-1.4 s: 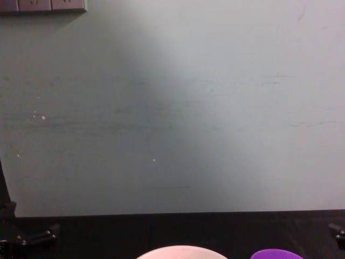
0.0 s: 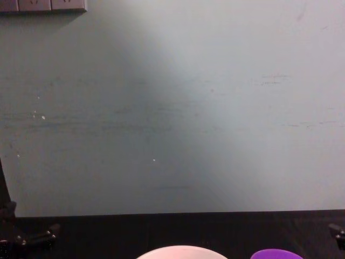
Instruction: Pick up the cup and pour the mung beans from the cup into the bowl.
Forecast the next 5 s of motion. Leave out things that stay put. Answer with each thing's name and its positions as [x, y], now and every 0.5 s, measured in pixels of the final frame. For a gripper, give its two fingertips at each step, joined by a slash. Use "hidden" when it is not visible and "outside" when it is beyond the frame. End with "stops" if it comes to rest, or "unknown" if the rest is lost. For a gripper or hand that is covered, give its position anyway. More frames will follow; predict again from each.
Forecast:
robot's right gripper: [333, 230]/outside [333, 230]/outside [333, 230]/outside [333, 230]/outside [333, 230]/outside [335, 230]/outside outside outside outside outside outside

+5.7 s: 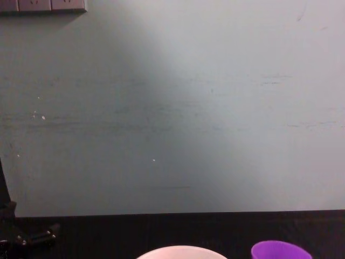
purple plastic cup: [280, 254] [282, 218] [280, 206] [278, 201] [277, 200] [277, 200] [277, 200] [277, 200] [277, 200] [272, 201] [257, 207]
robot's right gripper: outside [258, 220]/[284, 203] [250, 191]/[275, 178] [250, 193]/[276, 180] [250, 193]/[276, 180] [250, 194]/[276, 180] [251, 194]/[276, 180] [251, 194]/[276, 180] [251, 194]/[276, 180] [247, 198]/[272, 178] [234, 216]/[254, 184]

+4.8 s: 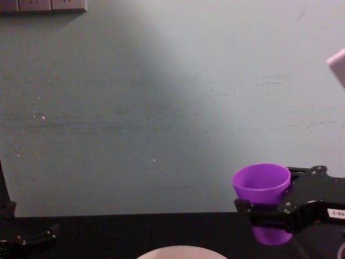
purple plastic cup: [265, 203] [245, 212] [226, 220] [211, 224] [206, 225] [203, 225] [201, 227] stops
mung beans: hidden hidden [232, 223] hidden hidden [202, 242] [199, 245] [196, 248] stops
robot's right gripper: [240, 208]/[263, 181] [225, 230]/[240, 191] [209, 244]/[214, 198] [203, 250]/[200, 203] [201, 252]/[192, 206] [202, 253]/[189, 208] [202, 254]/[187, 210] [200, 253]/[184, 209] stops

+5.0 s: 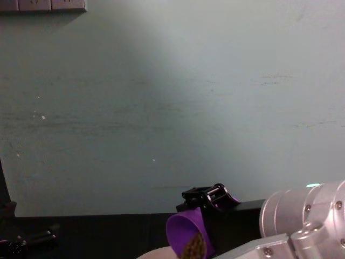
purple plastic cup: [200, 226] [198, 226] [197, 226] [198, 226] [197, 225] [192, 223] [190, 217] [213, 203] [236, 188] [266, 211] [279, 228]
robot's right gripper: [202, 251]/[184, 207] [200, 250]/[182, 207] [199, 251]/[181, 207] [201, 250]/[181, 208] [203, 249]/[178, 211] [198, 244]/[167, 210] [193, 241]/[160, 210] [200, 227]/[184, 183] [223, 206]/[234, 163] [248, 215]/[271, 187] [256, 229]/[281, 213]

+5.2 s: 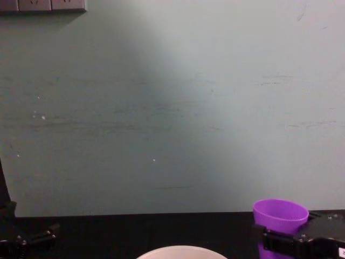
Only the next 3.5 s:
purple plastic cup: [280, 233] [273, 242] [270, 247] [267, 251] stops
robot's right gripper: [255, 232]/[279, 217] [248, 243]/[272, 229] [245, 250]/[269, 236] [240, 254]/[272, 235] [251, 203]/[284, 187] [299, 187]/[338, 175] [319, 229]/outside [322, 231]/outside

